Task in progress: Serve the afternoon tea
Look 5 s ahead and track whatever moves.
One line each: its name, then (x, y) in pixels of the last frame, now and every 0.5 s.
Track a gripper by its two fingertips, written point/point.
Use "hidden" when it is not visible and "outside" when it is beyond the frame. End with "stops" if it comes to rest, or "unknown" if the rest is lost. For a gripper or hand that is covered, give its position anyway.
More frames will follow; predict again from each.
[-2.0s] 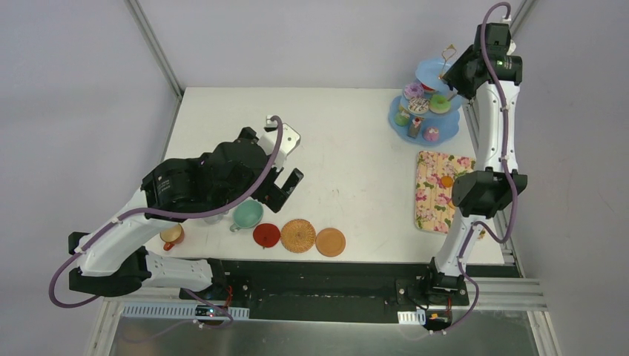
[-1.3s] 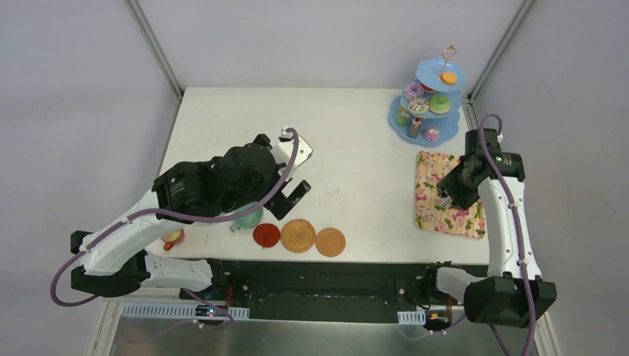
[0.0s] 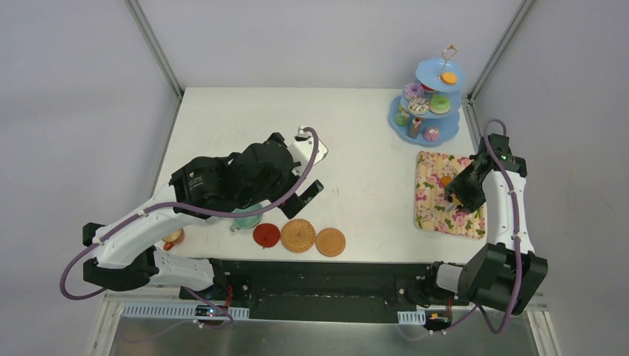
metal tongs: (453, 204) (443, 209) (442, 203) (442, 177) (437, 115) (432, 81) (430, 83) (426, 83) (425, 84) (432, 89) (447, 155)
rectangular yellow biscuit: (457, 202) (450, 203) (447, 197) (447, 168) (446, 101) (439, 69) (433, 71) (428, 71) stops
robot's right gripper: (449, 199)/(460, 207) (441, 203)/(448, 209) (441, 193)/(446, 199) (443, 180)/(448, 185) (432, 110)/(436, 115) (429, 83)/(434, 89) (426, 83)/(430, 88) (421, 81)/(425, 87) (420, 78)/(426, 87) (424, 83)/(431, 92) (447, 150)/(453, 158)

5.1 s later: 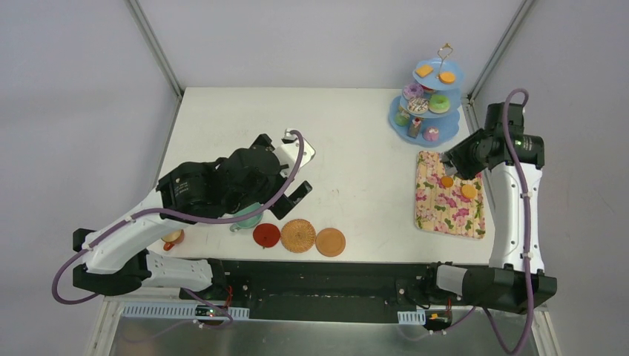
metal tongs: (449, 167) (447, 172) (447, 173) (446, 175) (445, 177) (444, 178) (440, 178) (435, 178) (436, 178) (439, 174) (445, 112)
dark orange cookie: (446, 181) (446, 181) (446, 181) (446, 181) (446, 181) (446, 181) (445, 180) (441, 178) (441, 176) (445, 169) (451, 101)
robot's right gripper: (445, 161)/(452, 168) (444, 167)/(451, 174) (444, 167)/(453, 176) (443, 170)/(451, 179) (441, 174)/(451, 183) (440, 177)/(450, 186) (435, 176)/(445, 184) (433, 179)/(443, 186) (434, 178)/(442, 184) (442, 171)/(450, 176) (449, 101)/(455, 106)

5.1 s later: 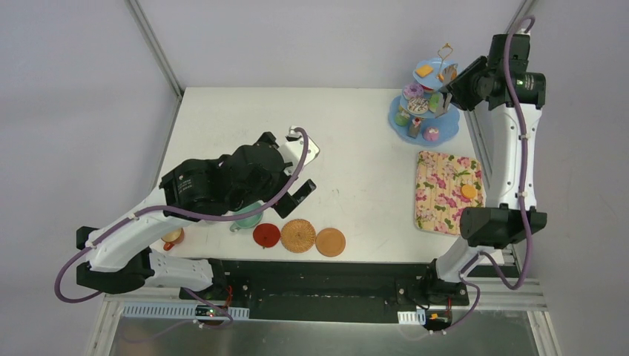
metal tongs: (447, 88) (440, 89) (434, 91) (433, 91) (442, 89) (458, 96) (465, 118) (463, 154) (460, 187) stops
dark orange cookie: (453, 75) (445, 75) (438, 79) (430, 83) (425, 84) stops
robot's right gripper: (444, 90)/(449, 96) (434, 90)/(440, 95) (430, 91)/(437, 97) (431, 85)/(439, 93) (434, 85)/(443, 94) (471, 91)/(478, 99) (459, 95)/(466, 102) (461, 160)/(469, 167) (457, 187)/(466, 196) stops

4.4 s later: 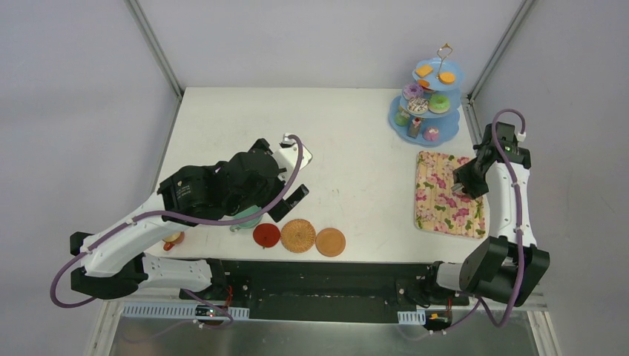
metal tongs: (459, 187) (457, 188) (454, 189) (454, 185) (462, 146) (468, 84) (465, 63) (462, 64) (459, 68) stops
round yellow biscuit: hidden hidden hidden hidden hidden (475, 70) (470, 52) (464, 54) (457, 60) (449, 66) (447, 66)
robot's left gripper: (269, 169)/(293, 198) (269, 169)/(293, 198) (269, 169)/(293, 198) (269, 169)/(293, 198) (270, 169)/(294, 198) (278, 168)/(302, 196) (275, 170)/(303, 195) stops
robot's right gripper: (459, 183)/(467, 193) (457, 185)/(467, 195) (455, 188)/(464, 197) (455, 187)/(462, 194) (461, 152)/(467, 159) (472, 68)/(477, 75) (471, 64)/(475, 70) (465, 69)/(469, 76) (461, 76)/(464, 83) stops

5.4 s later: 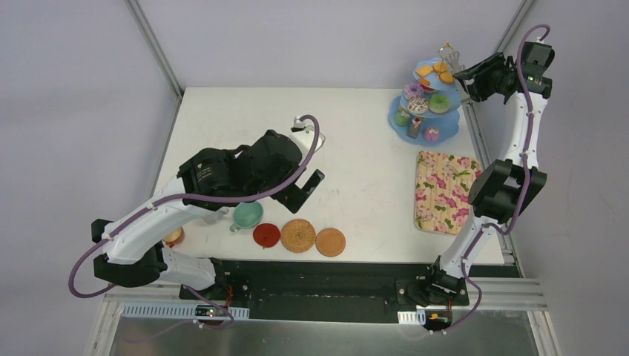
metal tongs: (455, 69) (460, 72) (488, 110) (454, 167) (423, 213) stops
smooth wooden coaster: (330, 242) (330, 242) (330, 242) (330, 242) (330, 242) (330, 242) (330, 242) (330, 242) (333, 238) (347, 217) (368, 186)
robot's left gripper: (278, 166)/(306, 192) (278, 166)/(306, 192) (276, 166)/(304, 192) (278, 169)/(306, 195) (277, 170)/(306, 194) (257, 169)/(289, 189) (249, 176)/(278, 198) (246, 161)/(280, 178) (259, 150)/(297, 160) (266, 145)/(304, 154) (275, 134)/(312, 146)
robot's right gripper: (458, 76)/(463, 86) (465, 75)/(470, 84) (487, 97)/(494, 107) (432, 188)/(441, 196) (418, 208)/(427, 218) (412, 205)/(427, 223) (359, 174)/(384, 184) (325, 242)/(340, 241) (335, 241)/(341, 240) (353, 206)/(362, 207) (382, 165)/(390, 168)

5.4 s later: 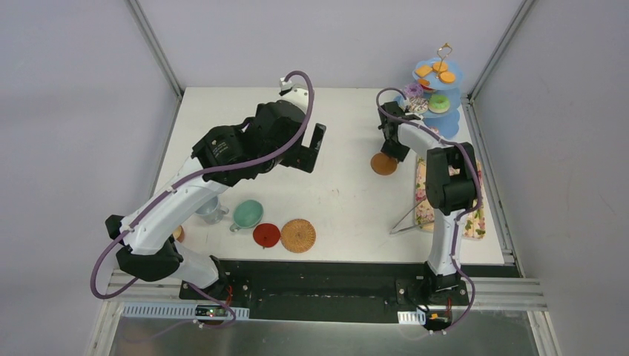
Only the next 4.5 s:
green teacup: (248, 214) (248, 214) (248, 214) (248, 214) (265, 201) (330, 161) (382, 138) (385, 144) (385, 153) (386, 155)
robot's left gripper: (278, 139)/(312, 152) (273, 134)/(309, 146) (256, 130)/(292, 136) (250, 133)/(286, 136) (245, 137)/(281, 139) (250, 136)/(286, 142) (274, 136)/(309, 149) (277, 130)/(309, 148) stops
robot's right gripper: (392, 155)/(400, 158) (376, 142)/(393, 150) (275, 197)/(292, 194) (248, 218)/(261, 216) (268, 204)/(268, 204) (354, 144)/(354, 144) (395, 137)/(395, 137) (398, 139)/(399, 139) (398, 154)/(399, 154) (399, 154)/(404, 154)

